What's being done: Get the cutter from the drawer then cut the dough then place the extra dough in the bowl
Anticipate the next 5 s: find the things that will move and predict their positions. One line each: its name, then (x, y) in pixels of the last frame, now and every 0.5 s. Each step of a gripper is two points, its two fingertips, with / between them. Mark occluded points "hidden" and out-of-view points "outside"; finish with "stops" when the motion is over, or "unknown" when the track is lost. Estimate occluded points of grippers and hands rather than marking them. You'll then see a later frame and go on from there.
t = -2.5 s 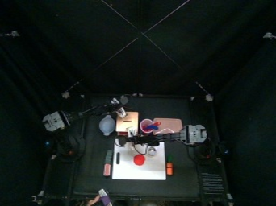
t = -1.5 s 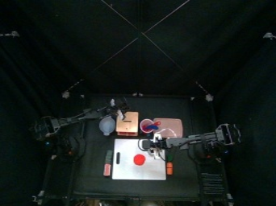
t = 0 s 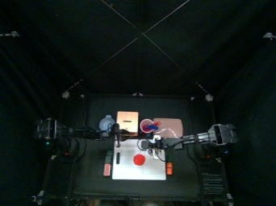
small metal cutter: (152, 151) (146, 152) (141, 155) (139, 157) stops
robot's left gripper: (131, 132)/(131, 139) (131, 132)/(132, 139) (131, 133)/(132, 139) (131, 133)/(131, 140) (131, 134)/(131, 140) (131, 134)/(131, 141) (131, 134)/(131, 140) (132, 138)/(132, 145) (134, 147)/(133, 155) (135, 152)/(135, 161) (137, 152)/(137, 162)
robot's right gripper: (150, 153)/(150, 147) (147, 156)/(146, 151) (140, 159)/(140, 153) (139, 160)/(139, 155) (138, 161)/(138, 155) (138, 161)/(138, 155) (137, 162)/(136, 153) (141, 161)/(140, 151) (148, 161)/(146, 152) (144, 164)/(142, 155) (144, 165)/(142, 156)

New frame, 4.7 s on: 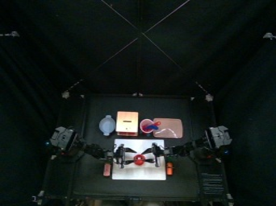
robot's left gripper: (135, 151)/(135, 161) (138, 152)/(137, 162) (137, 153)/(137, 163) (136, 155)/(136, 161) (137, 156)/(136, 163) (137, 157)/(136, 163) (136, 159)/(136, 164) (136, 162)/(136, 166) (136, 162)/(136, 167) (137, 158)/(136, 164) (137, 156)/(137, 165)
robot's right gripper: (144, 164)/(142, 156) (144, 165)/(142, 156) (143, 165)/(142, 156) (143, 164)/(142, 158) (142, 163)/(142, 158) (141, 163)/(141, 157) (141, 162)/(141, 157) (142, 164)/(142, 160) (142, 165)/(141, 160) (141, 167)/(141, 162) (141, 169)/(139, 161)

